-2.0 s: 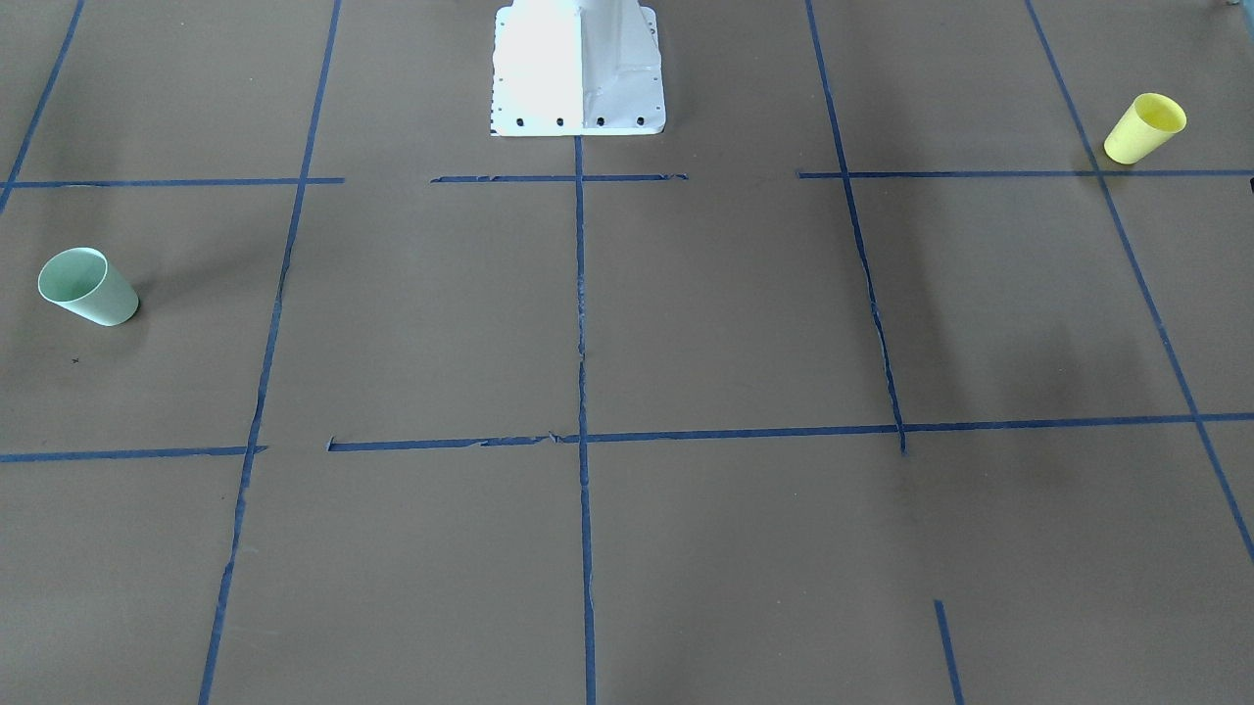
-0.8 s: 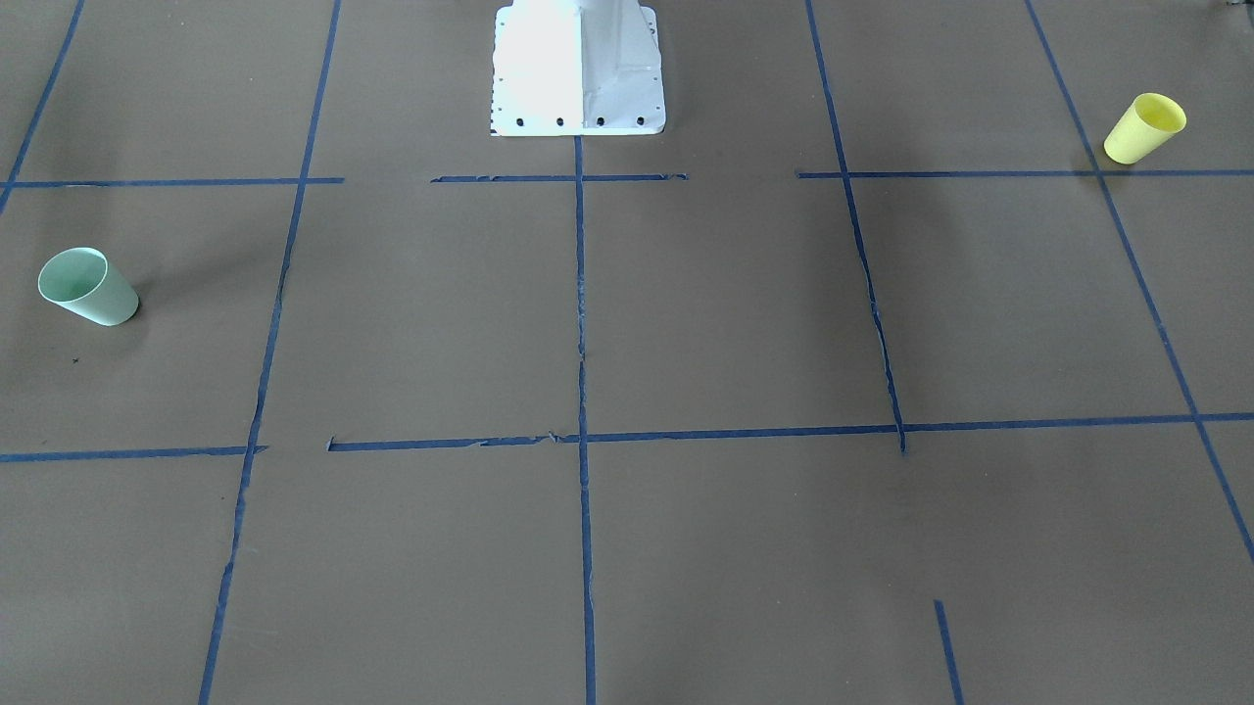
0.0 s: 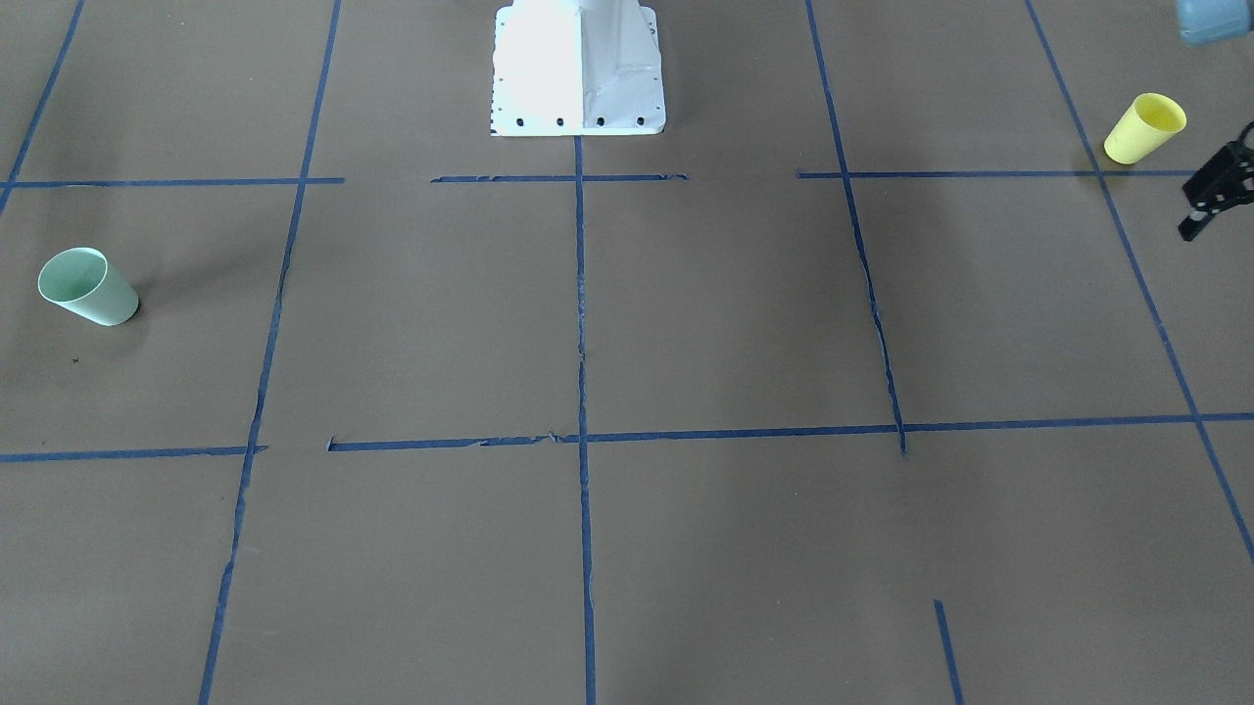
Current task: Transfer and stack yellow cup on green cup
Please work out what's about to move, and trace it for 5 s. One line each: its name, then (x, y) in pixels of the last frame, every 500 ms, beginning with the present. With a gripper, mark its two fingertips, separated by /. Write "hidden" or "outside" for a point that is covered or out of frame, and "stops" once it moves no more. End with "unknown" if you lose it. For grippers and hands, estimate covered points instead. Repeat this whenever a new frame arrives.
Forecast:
robot's left gripper: (1198, 233)/(1117, 238) (1138, 194)/(1075, 225) (1107, 169)/(1076, 216) (1099, 129)/(1095, 178) (1077, 100)/(1083, 145) (1093, 109)/(1100, 151) (1115, 114)/(1123, 156) (1123, 116)/(1132, 157) (1129, 117)/(1137, 157) (1135, 121)/(1144, 161) (1149, 125)/(1156, 156)

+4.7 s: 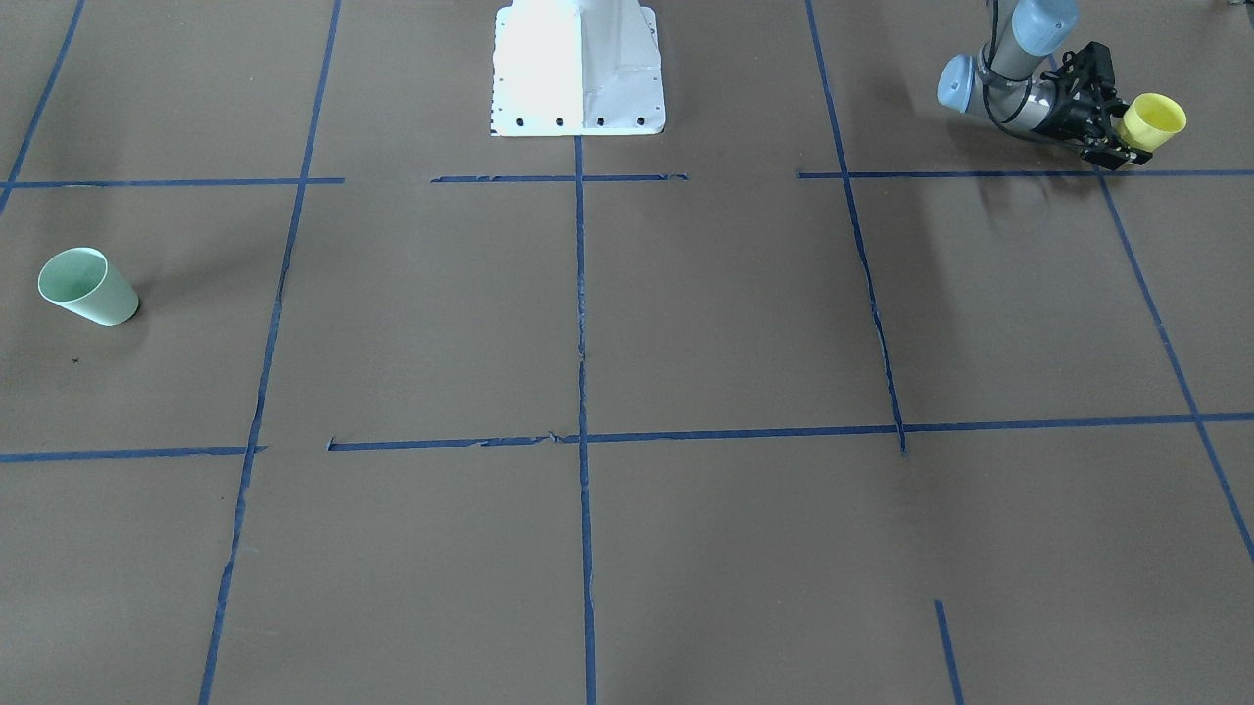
yellow cup: (1144, 127) (1170, 120) (1198, 120) (1232, 135) hidden hidden hidden (1223, 352) (1119, 355) (938, 361) (756, 366)
robot's left gripper: (1140, 121)/(1149, 160) (1160, 123)/(1166, 152) (1202, 110)/(1207, 141) outside outside outside outside outside/(1225, 364) (1196, 427)/(1136, 422) (978, 438)/(909, 438) (771, 403)/(702, 406)

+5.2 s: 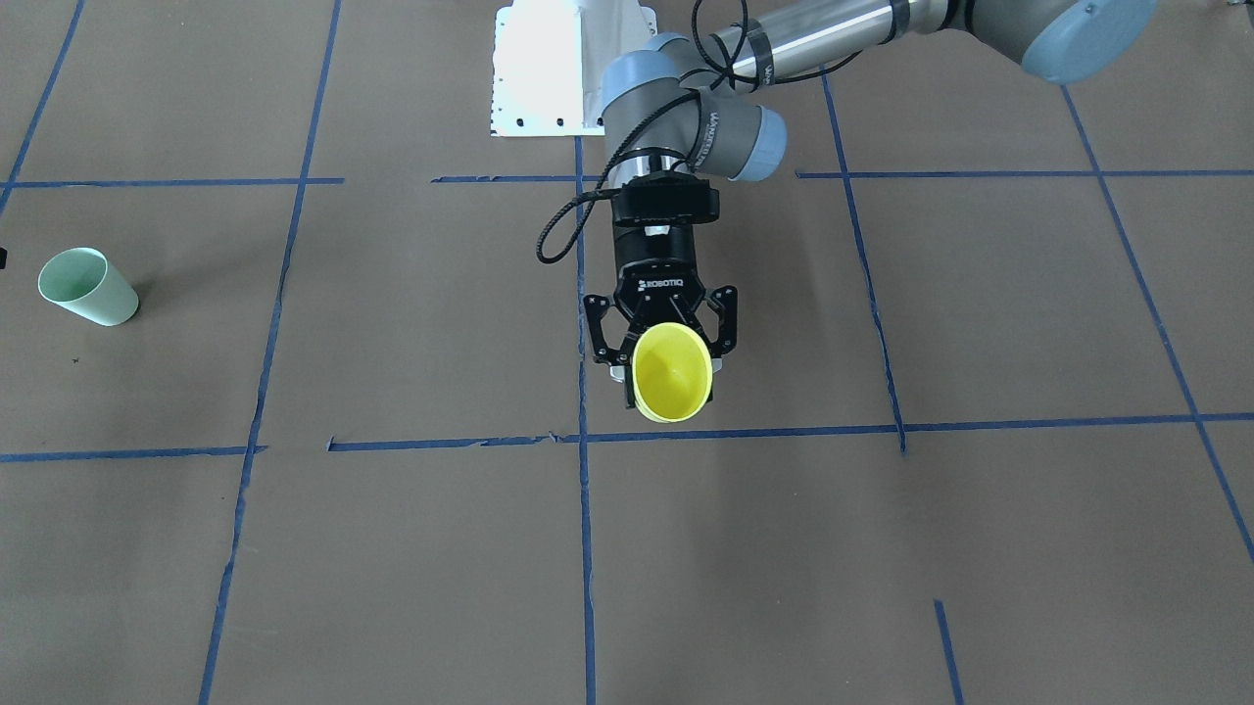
yellow cup: (670, 368) (622, 357) stops
robot's left gripper: (705, 403)/(637, 408) (651, 388)/(584, 393) (641, 384)/(576, 388) stops
robot's right gripper: outside (191, 273)/(95, 286) (389, 290)/(289, 300) (575, 338)/(468, 343) (615, 337)/(518, 342) (608, 345)/(524, 352) (603, 359)/(530, 367) (592, 362)/(539, 368) (590, 357)/(543, 363) (570, 359)/(568, 359) (572, 358)/(569, 359)

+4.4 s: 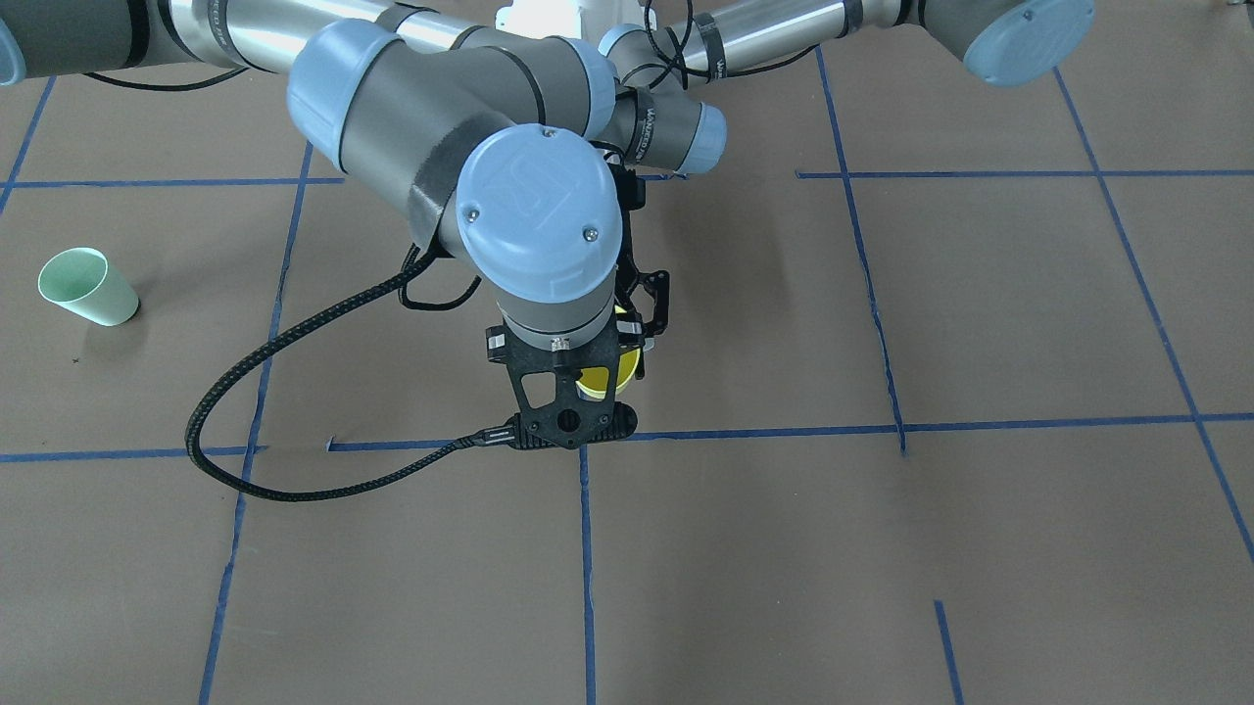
yellow cup: (607, 352) (614, 355) (620, 358) (586, 353) (454, 328) (322, 304) (207, 273) (104, 238) (70, 232) (56, 237) (60, 253)
robot's left gripper: (636, 380)/(572, 384) (638, 380)/(573, 384) (658, 374)/(570, 381) (672, 375)/(588, 382) (696, 358)/(610, 357) (783, 387)/(697, 374) (891, 324)/(804, 318) (904, 299)/(819, 298) (899, 295)/(815, 296) stops
robot's right gripper: (570, 359)/(568, 359) (572, 358)/(569, 359) (573, 360)/(570, 360) (586, 359)/(582, 359) (499, 374)/(496, 374) (308, 330)/(306, 331) (125, 263)/(122, 263) (23, 237)/(21, 238) (5, 239)/(3, 239) (1, 248)/outside outside

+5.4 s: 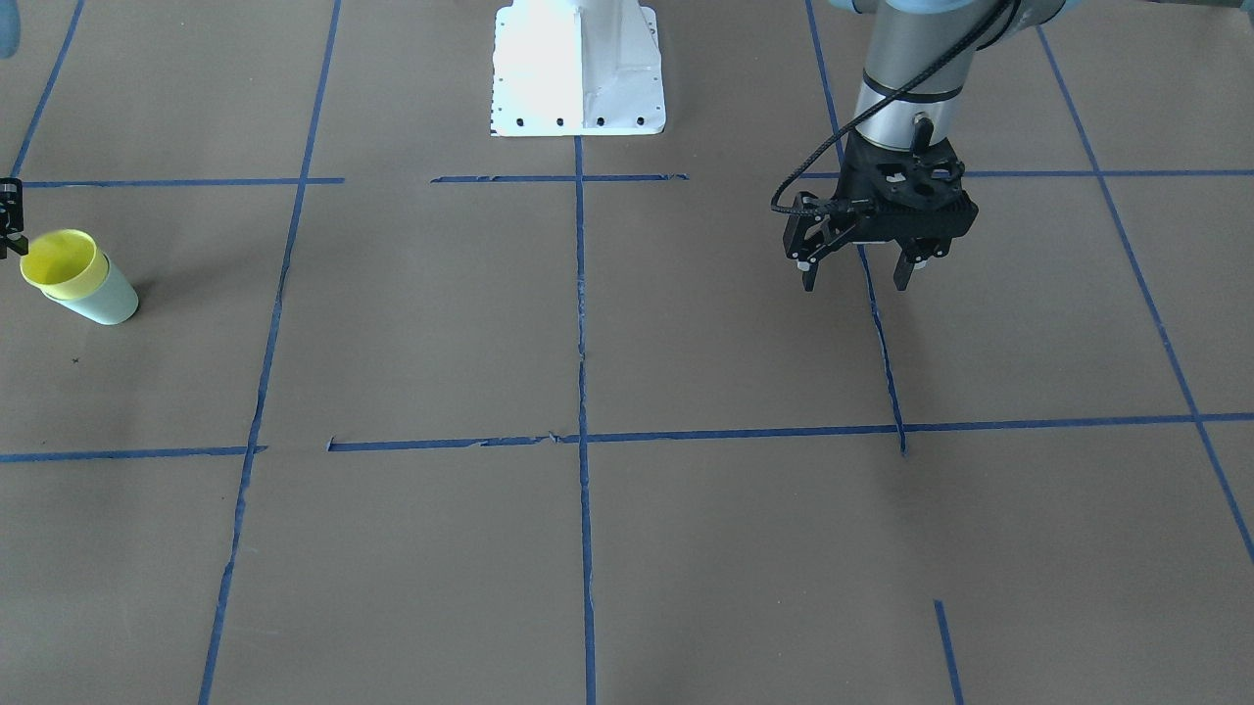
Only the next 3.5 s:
robot's left gripper: (895, 286)/(811, 286) (905, 281)/(822, 274) (1098, 286)/(1011, 264) outside/(1229, 222) outside/(1251, 192) outside outside/(1249, 167) outside/(1248, 166)
robot's right gripper: (15, 247)/outside (0, 234)/outside outside outside outside stops

